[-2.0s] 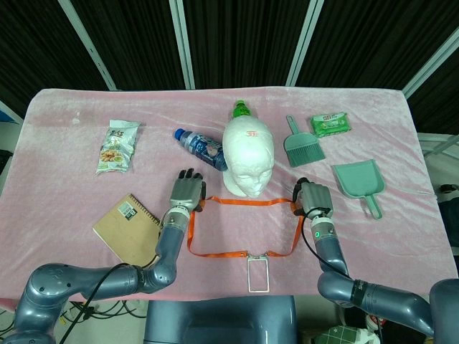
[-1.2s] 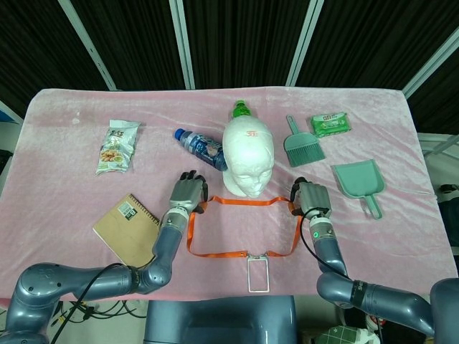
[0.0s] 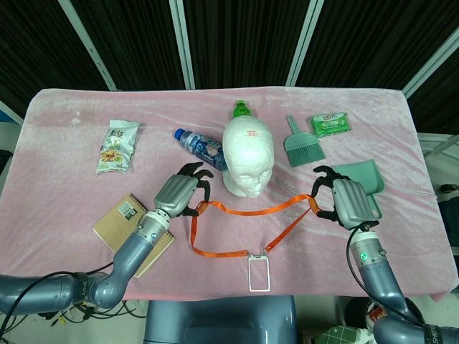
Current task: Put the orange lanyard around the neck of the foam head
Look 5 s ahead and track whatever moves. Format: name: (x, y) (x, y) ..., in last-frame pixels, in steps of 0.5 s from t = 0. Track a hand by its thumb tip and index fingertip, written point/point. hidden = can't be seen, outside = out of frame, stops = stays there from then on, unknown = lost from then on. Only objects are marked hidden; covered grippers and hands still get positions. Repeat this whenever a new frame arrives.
orange lanyard with badge holder: (252, 234) (261, 196) (253, 169) (247, 149) (242, 139) (241, 138) (239, 142) (240, 162) stops
left robot hand: (206, 204)/(207, 200) (205, 178)/(206, 174) (195, 152)/(195, 149) (189, 133)/(189, 130) (185, 122)/(185, 119) (189, 120)/(189, 118) (188, 127)/(187, 123) (198, 144)/(189, 114) (195, 145)/(190, 110) (148, 167)/(146, 129) (84, 207)/(77, 163)
right robot hand: (311, 199)/(313, 196) (311, 170)/(313, 167) (305, 141)/(307, 138) (299, 119)/(301, 116) (297, 102)/(299, 100) (292, 95)/(294, 92) (288, 101)/(290, 99) (278, 119)/(288, 79) (331, 105)/(351, 69) (372, 130)/(381, 98) (373, 174)/(367, 153)

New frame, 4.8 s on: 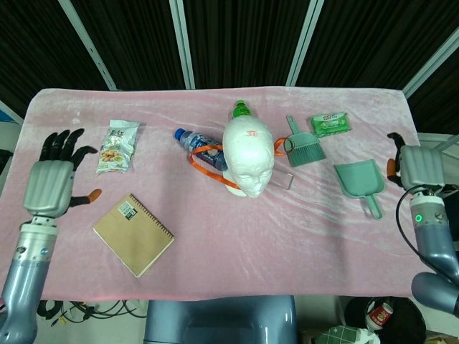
left robot hand: (101, 190)/(98, 151) (59, 232)/(46, 181) (58, 235)/(44, 184) (58, 236)/(42, 187) stops
right robot hand: (390, 159)/(387, 135) (346, 197)/(337, 179) (319, 197)/(310, 182) (297, 198)/(288, 184) (293, 197)/(284, 185) (293, 194)/(285, 185) (293, 196)/(286, 189) (296, 200)/(288, 193) (297, 205)/(289, 198) (294, 211)/(286, 204) (291, 219)/(282, 213)

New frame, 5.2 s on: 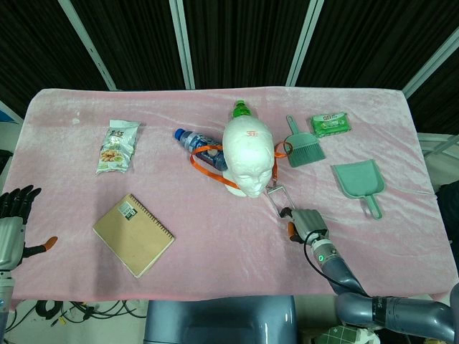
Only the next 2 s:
orange lanyard with badge holder: (244, 171) (245, 177) (250, 190) stops
left robot hand: (57, 237)/(41, 188) (57, 238)/(42, 189) (57, 237)/(41, 189) (56, 236)/(39, 188) (60, 249)/(50, 200)
right robot hand: (290, 222)/(281, 216) (291, 233)/(282, 229) (289, 246)/(285, 252) (288, 257)/(280, 259) (341, 257)/(339, 226)

